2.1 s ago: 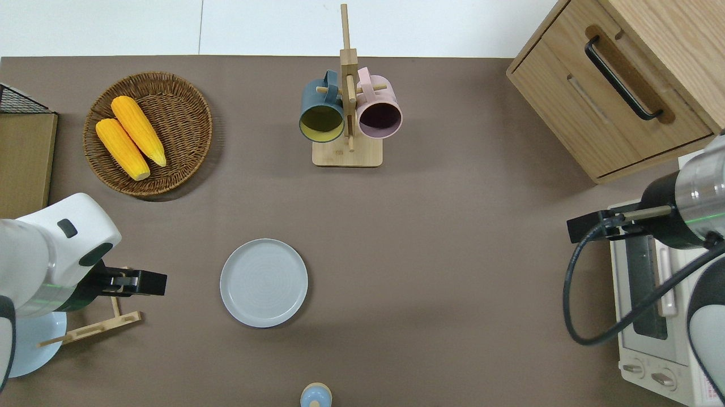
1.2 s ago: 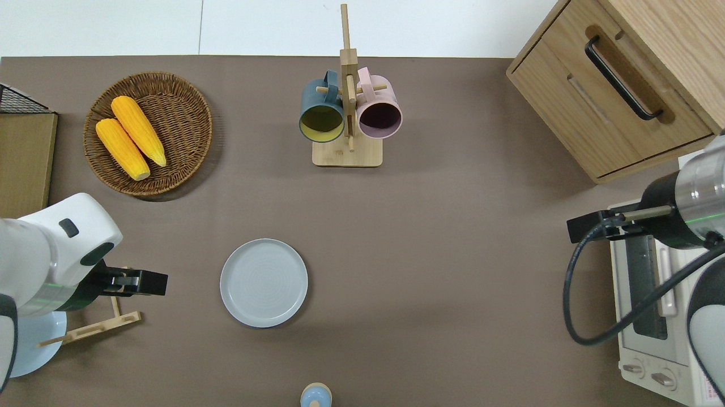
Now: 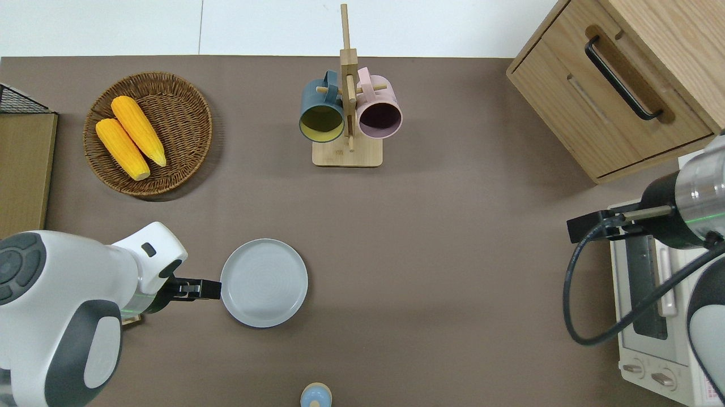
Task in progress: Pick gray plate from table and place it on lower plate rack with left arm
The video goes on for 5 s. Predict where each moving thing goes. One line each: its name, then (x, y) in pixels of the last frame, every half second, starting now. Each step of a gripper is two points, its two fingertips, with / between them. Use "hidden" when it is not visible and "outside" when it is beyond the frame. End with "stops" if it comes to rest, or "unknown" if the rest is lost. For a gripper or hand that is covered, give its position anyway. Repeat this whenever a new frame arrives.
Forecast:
robot's left gripper: (215, 293)/(168, 294) (231, 295)/(187, 296) (248, 297)/(207, 298) (251, 293)/(212, 294) (253, 293)/(214, 294) (248, 293)/(223, 294) (241, 289)/(230, 289) (237, 287)/(233, 287) (236, 287)/(233, 287) (231, 285)/(229, 285) (224, 287)/(222, 287)

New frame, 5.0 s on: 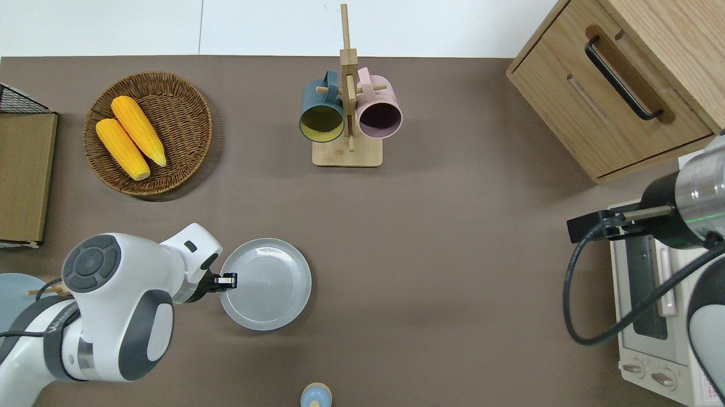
gray plate: (265, 284) (228, 283) (191, 283) (153, 285) (116, 293) (83, 296) (55, 302) (50, 307) (45, 311) (47, 313) (55, 313)
robot's left gripper: (224, 287)/(222, 287) (208, 288)/(206, 288) (155, 288)/(152, 289) (97, 295)/(94, 295) (57, 307)/(54, 307) (20, 316)/(16, 317) outside outside outside outside (3, 337)/outside

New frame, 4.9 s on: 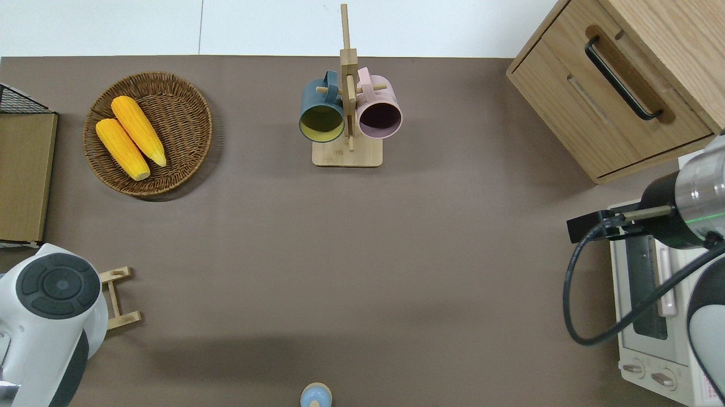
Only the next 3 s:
gray plate: (54, 313) (62, 312) (79, 308) stops
robot's left gripper: (1, 337)/outside (12, 335)/(8, 336) (30, 335)/(27, 336) (34, 332)/(25, 335) (61, 317)/outside (86, 297)/(22, 319) (125, 284)/(62, 298)

